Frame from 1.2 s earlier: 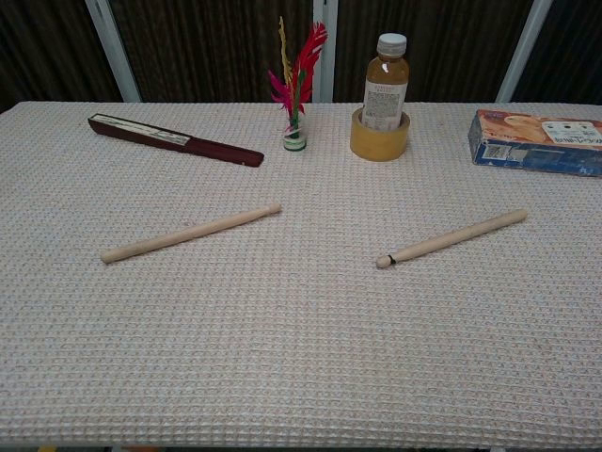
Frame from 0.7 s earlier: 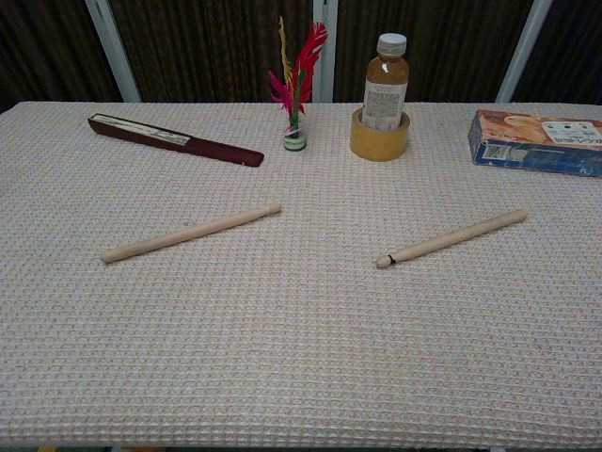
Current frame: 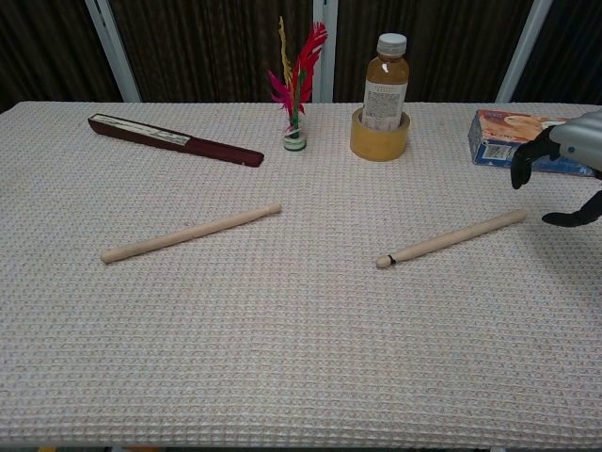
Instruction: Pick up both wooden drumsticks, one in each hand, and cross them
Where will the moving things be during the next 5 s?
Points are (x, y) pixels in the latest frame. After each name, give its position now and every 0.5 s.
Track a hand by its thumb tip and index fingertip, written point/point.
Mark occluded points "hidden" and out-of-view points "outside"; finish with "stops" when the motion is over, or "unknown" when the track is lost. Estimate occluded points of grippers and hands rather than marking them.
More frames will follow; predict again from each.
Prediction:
wooden drumstick with black band: (452, 238) (452, 238) (452, 238) (449, 236) (471, 176) (533, 114) (558, 105) (554, 115) (552, 121) (552, 125) (545, 132)
plain wooden drumstick: (191, 234) (191, 234) (191, 234) (191, 234) (191, 234) (191, 234) (191, 234) (191, 234) (191, 234) (191, 231) (198, 212)
left robot hand: outside outside outside outside outside (119, 235)/(137, 188) (133, 248)/(148, 208) (140, 256)/(152, 226) (138, 256)/(148, 232) (138, 255)/(147, 236) (146, 242)/(152, 224)
right robot hand: (544, 218)/(516, 186) (499, 231)/(479, 209) (487, 232)/(474, 218) (483, 232)/(473, 221) (509, 179)/(500, 165) outside (598, 121)/(593, 103) (596, 125)/(590, 108) (594, 131)/(586, 114) (594, 136)/(586, 119) (587, 146)/(580, 129)

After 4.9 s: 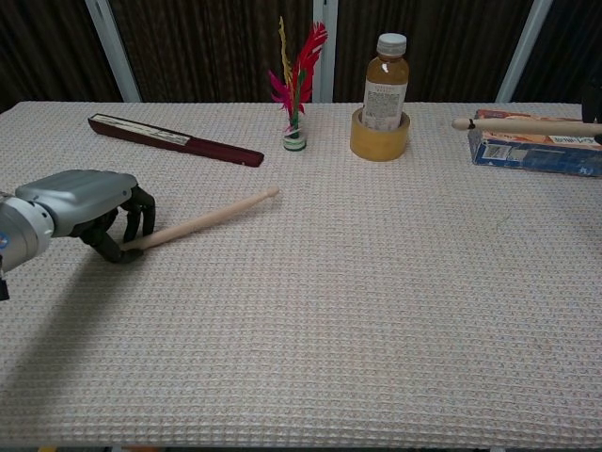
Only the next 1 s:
wooden drumstick with black band: (553, 128) (513, 149) (390, 132)
plain wooden drumstick: (192, 225) (220, 158) (278, 106)
left robot hand: (142, 252)/(148, 234) (163, 203)/(170, 182) (208, 162)/(215, 139)
right robot hand: (595, 138)/(588, 121) (552, 177)/(547, 161) (432, 178)/(431, 165)

